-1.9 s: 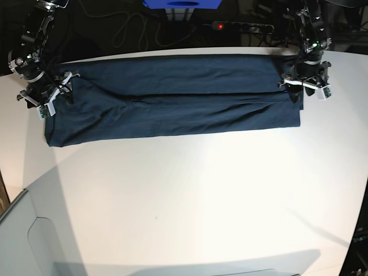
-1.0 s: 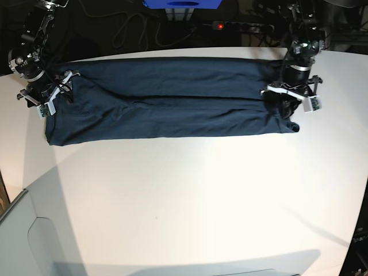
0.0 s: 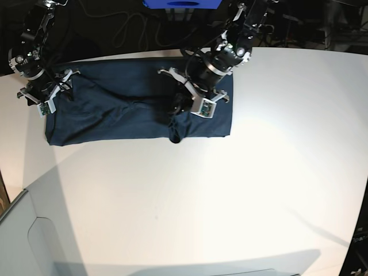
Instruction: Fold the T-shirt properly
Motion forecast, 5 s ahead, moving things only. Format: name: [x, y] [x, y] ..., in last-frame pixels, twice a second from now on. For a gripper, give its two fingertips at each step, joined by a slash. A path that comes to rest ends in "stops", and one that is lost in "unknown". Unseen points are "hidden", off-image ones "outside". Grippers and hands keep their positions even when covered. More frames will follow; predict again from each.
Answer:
robot's left gripper: [182, 119]/[180, 118] [168, 125]/[166, 124] [160, 126]/[158, 125] [161, 125]/[159, 125] [162, 128]/[152, 124] [183, 135]/[171, 131] [170, 113]/[159, 107] [130, 110]/[120, 101] [203, 128]/[191, 124] [154, 103]/[144, 95] [142, 116]/[131, 107]

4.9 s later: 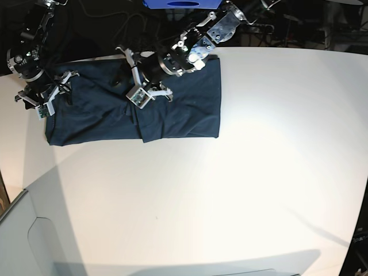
dark navy T-shirt: [132, 99] [132, 99] [132, 100] [134, 100] [149, 100] [163, 99] [175, 98] stops
robot's left gripper: [132, 106]/[122, 97] [234, 130]/[222, 127] [262, 127]/[250, 126] [261, 127]/[249, 126] [253, 115]/[241, 115] [246, 113]/[235, 112] [244, 112]/[233, 112] [244, 110]/[233, 110] [264, 109]/[253, 109] [287, 110]/[275, 112] [287, 113]/[276, 115]
robot's right gripper: [64, 110]/[46, 115] [56, 112]/[33, 115] [58, 112]/[37, 113] [61, 116]/[57, 116] [60, 116]/[58, 116] [112, 122]/[110, 124] [185, 105]/[183, 107] [191, 109]/[190, 111] [191, 107]/[177, 127] [159, 106]/[141, 123] [177, 74]/[162, 92]

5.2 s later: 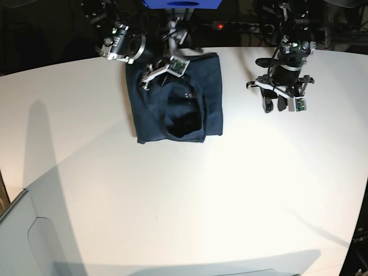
dark navy T-shirt: [175, 98] [176, 96] [176, 96] [176, 96] [176, 96] [176, 96] [178, 97] [185, 97] stops
robot's left gripper: [287, 113]/[276, 114] [287, 111]/[276, 113] [245, 98]/[227, 99] [231, 100]/[213, 101] [213, 95]/[202, 95] [209, 93]/[209, 93] [231, 103]/[230, 103] [238, 93]/[238, 93] [246, 96]/[234, 98] [256, 127]/[243, 129] [234, 131]/[222, 132]
robot's right gripper: [196, 60]/[184, 80] [181, 84]/[168, 104] [155, 113]/[137, 130] stops

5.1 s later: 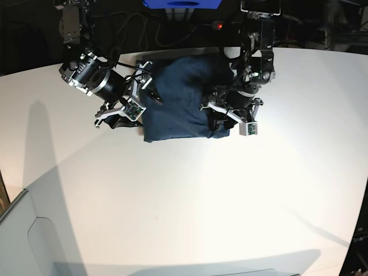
dark navy T-shirt: [185, 97] [185, 97] [184, 97] [183, 96] [183, 96] [184, 98] [184, 99] [183, 99] [185, 100] [181, 105] [169, 111]
robot's left gripper: [234, 131]/[222, 132] [233, 129]/[222, 131] [233, 129]/[221, 131] [238, 128]/[226, 130] [245, 122]/[233, 124] [240, 96]/[228, 97] [245, 102]/[233, 103] [246, 106]/[227, 108] [242, 100]/[228, 102] [234, 113]/[232, 113] [209, 139]/[207, 138]
robot's right gripper: [154, 112]/[137, 129] [147, 130]/[143, 133] [146, 130]/[146, 131] [140, 131]/[139, 132] [148, 109]/[148, 110] [147, 91]/[147, 91] [144, 101]/[143, 102] [142, 93]/[142, 94] [142, 92]/[142, 93] [122, 99]/[121, 99] [93, 105]/[92, 105]

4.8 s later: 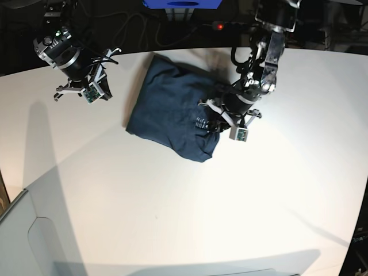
dark navy T-shirt: [177, 108] [158, 116] [146, 117] [140, 113] [140, 113] [139, 113] [140, 115] [141, 117] [142, 118] stops
robot's left gripper: [222, 127]/[219, 127] [185, 156]/[183, 155] [151, 161]/[150, 159] [146, 161]/[145, 158] [147, 163]/[145, 157] [149, 170]/[144, 157] [155, 178]/[147, 163] [163, 183]/[153, 169] [187, 194]/[172, 183] [265, 183]/[248, 181] [316, 138]/[301, 141]
robot's right gripper: [102, 103]/[101, 104] [85, 105]/[84, 105] [85, 101]/[84, 102] [87, 101]/[86, 102] [88, 101]/[88, 102] [88, 102]/[88, 102] [88, 105]/[87, 105] [88, 105]/[87, 105] [88, 105]/[87, 105] [89, 107]/[88, 107] [94, 103]/[93, 103]

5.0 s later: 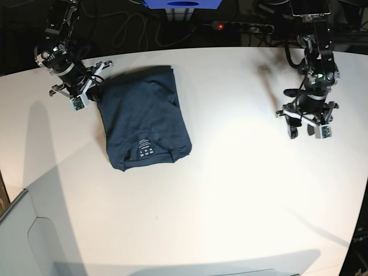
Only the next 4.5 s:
robot's left gripper: [316, 138]/[301, 141] [317, 135]/[301, 139] [315, 128]/[300, 132] [319, 114]/[319, 114] [315, 57]/[315, 57] [310, 23]/[310, 23] [301, 21]/[301, 21] [282, 13]/[282, 13] [261, 1]/[261, 1] outside
robot's right gripper: [94, 103]/[93, 103] [102, 99]/[102, 99] [91, 103]/[90, 103] [91, 82]/[90, 82] [91, 55]/[90, 55] [90, 38]/[89, 38] [79, 25]/[78, 26] [91, 8]/[90, 8] [114, 3]/[113, 3] [97, 1]/[97, 2]

